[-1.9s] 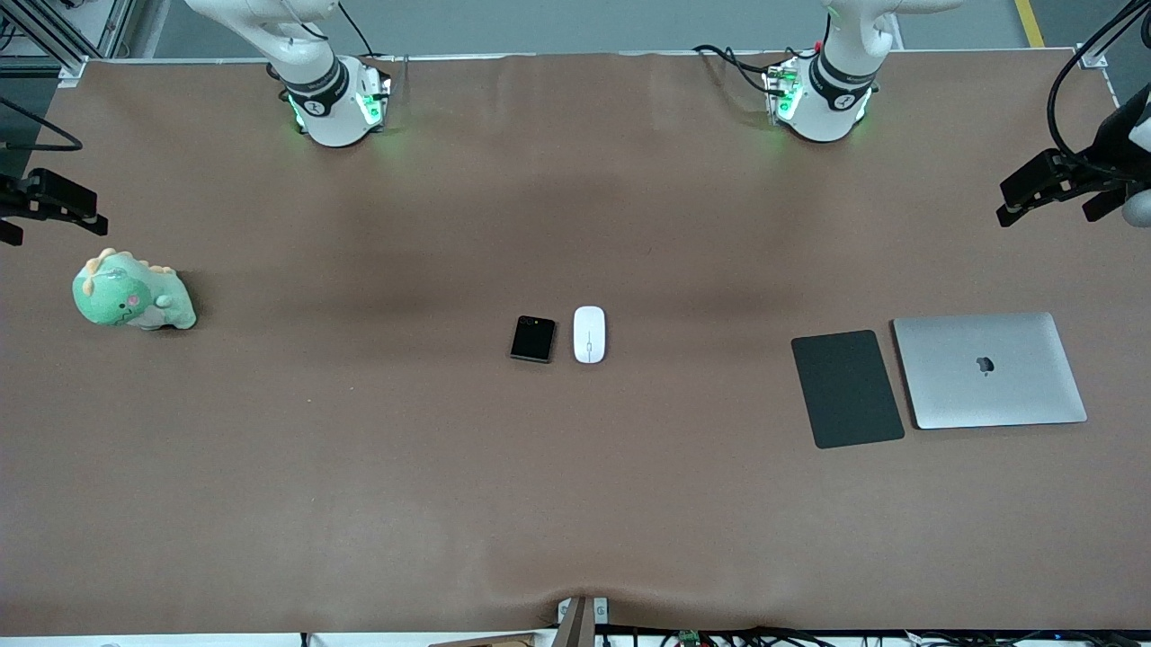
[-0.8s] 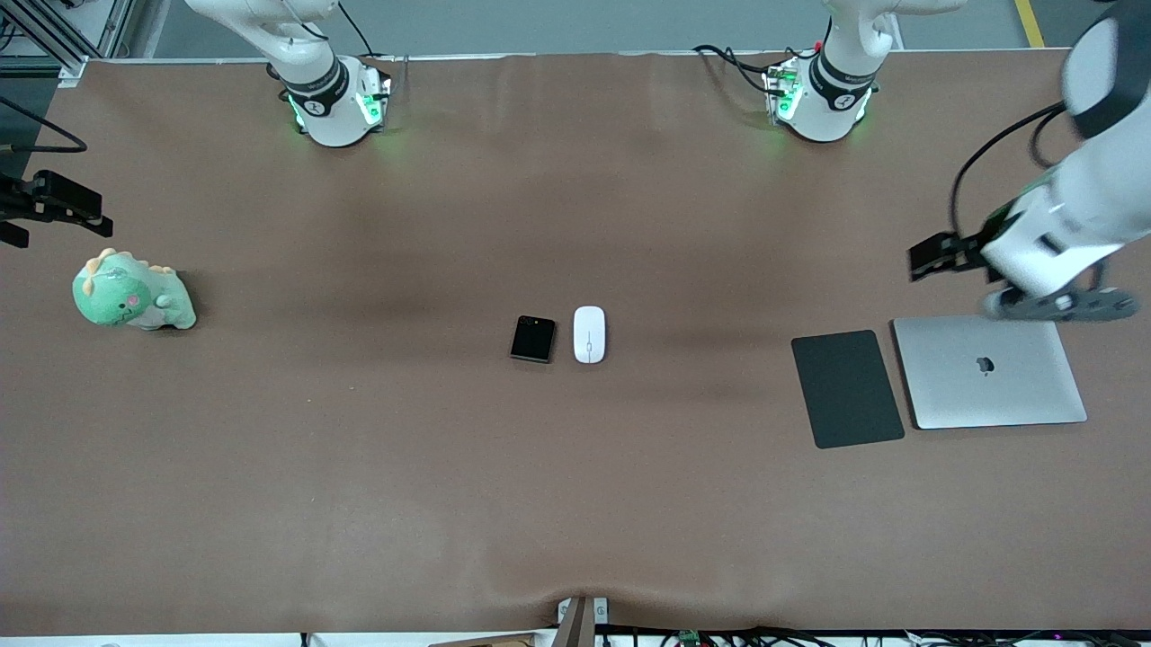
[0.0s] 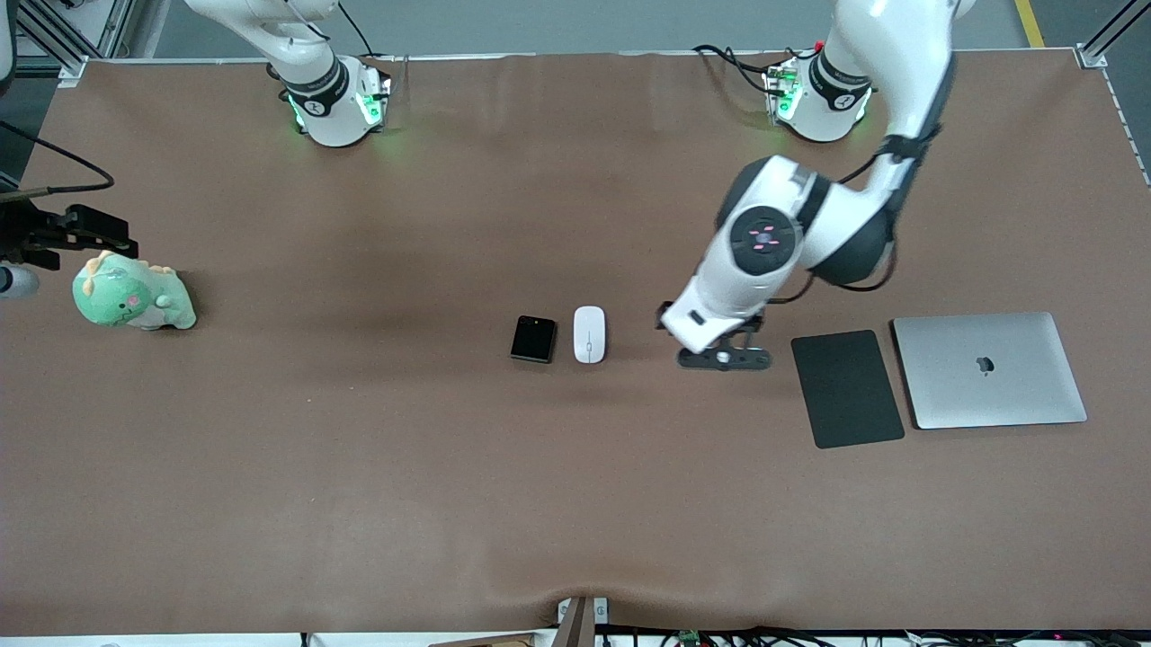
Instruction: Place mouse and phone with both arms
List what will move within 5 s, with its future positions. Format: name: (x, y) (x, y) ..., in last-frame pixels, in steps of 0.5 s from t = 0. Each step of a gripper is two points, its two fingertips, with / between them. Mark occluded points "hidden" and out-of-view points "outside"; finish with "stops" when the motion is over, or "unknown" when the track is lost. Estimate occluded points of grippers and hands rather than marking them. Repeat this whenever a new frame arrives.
white computer mouse: (590, 334) (590, 334) (590, 334) (590, 334) (592, 338) (620, 363) (719, 407) (830, 418) (855, 407) (849, 398) (849, 397)
robot's left gripper: (673, 330)/(727, 331) (596, 329)/(644, 327) (573, 334)/(612, 332) (566, 330)/(603, 329) (568, 330)/(597, 329) (589, 361)/(620, 359) (691, 399)/(727, 397) (825, 415)/(862, 415) (836, 399)/(869, 397) (826, 392)/(857, 390) (832, 393)/(863, 391)
robot's right gripper: (62, 262)/(134, 251) (78, 273)/(148, 262) (108, 295)/(174, 283) (155, 315)/(216, 299) (192, 329)/(249, 313) (239, 338)/(293, 320) (326, 341)/(382, 328) (407, 347)/(461, 340) (468, 350)/(519, 346) (492, 353)/(541, 351) (496, 345)/(542, 348)

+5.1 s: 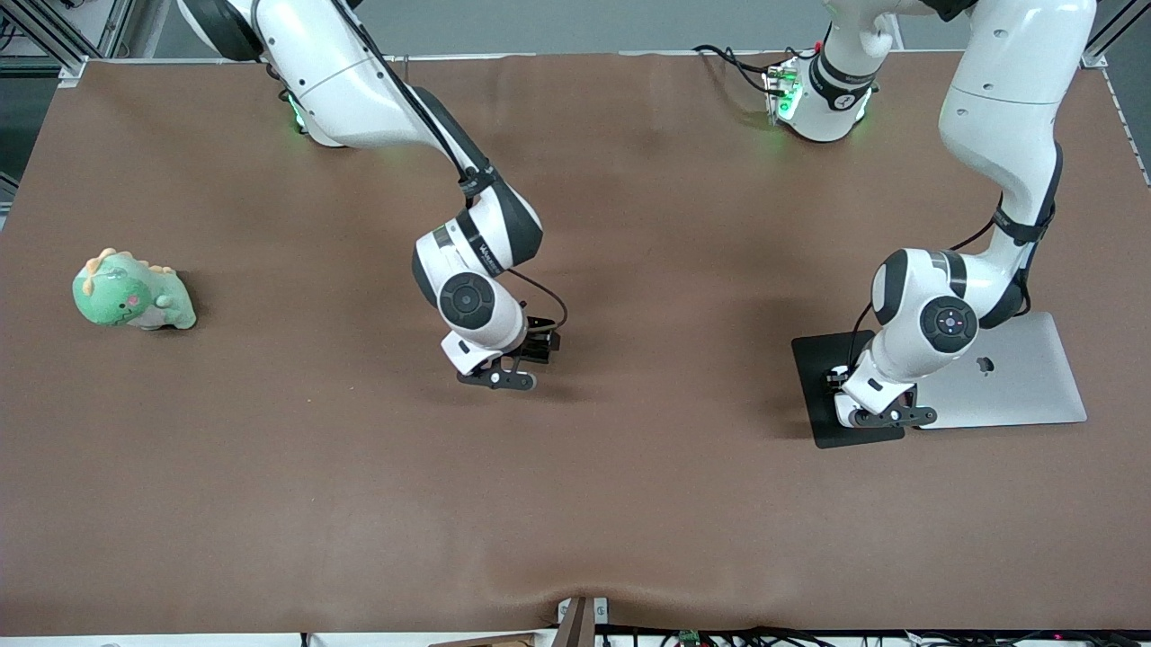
small black phone: (534, 338) (534, 338) (534, 338) (527, 346) (491, 358) (427, 356) (375, 351) (331, 344) (288, 337) (263, 327) (265, 323)
robot's left gripper: (831, 394)/(862, 392) (826, 397)/(873, 395) (889, 386)/(948, 381) (962, 356)/(1035, 350) (1000, 280)/(1084, 274) (993, 244)/(1075, 239) (992, 223)/(1072, 218) stops
robot's right gripper: (500, 341)/(546, 345) (510, 336)/(555, 341) (511, 338)/(554, 342) (508, 348)/(546, 352) (471, 354)/(508, 365) (407, 353)/(445, 364) (359, 349)/(398, 356) (298, 345)/(337, 350) (250, 340)/(287, 342) (244, 328)/(279, 328) (251, 322)/(285, 321)

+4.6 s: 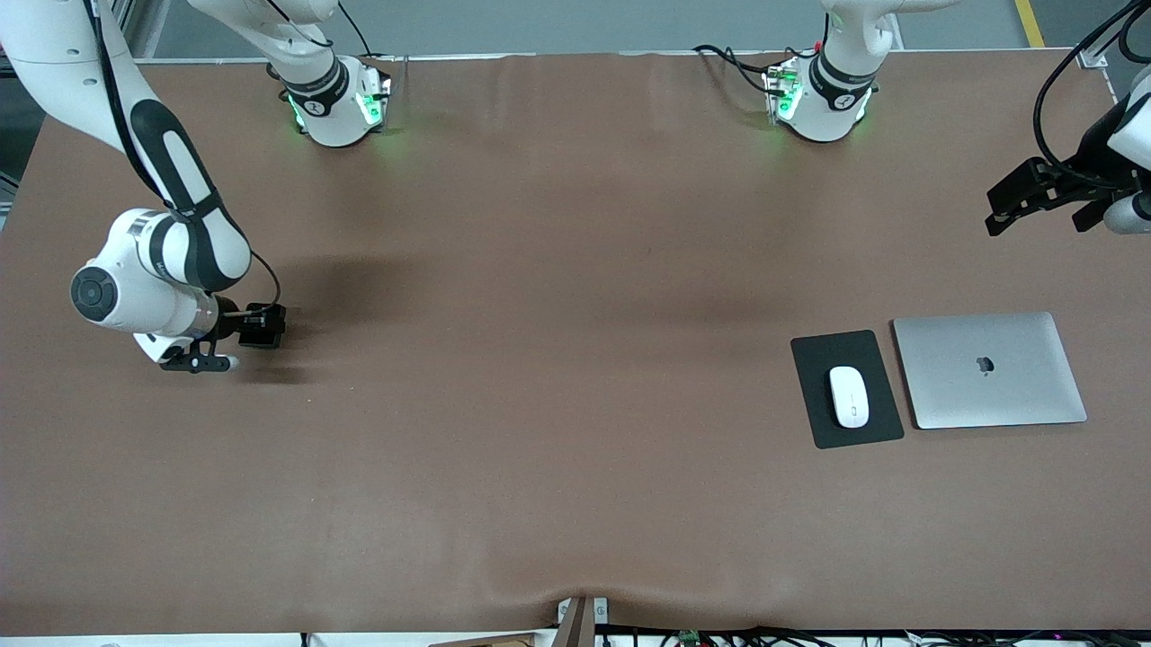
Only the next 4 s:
robot's right gripper: (245, 327)/(280, 327) (251, 322)/(285, 321) (232, 333)/(276, 332) (181, 362)/(231, 360) (122, 369)/(183, 363) (95, 351)/(165, 339) (45, 284)/(123, 272) (59, 240)/(134, 229) (52, 235)/(127, 221)

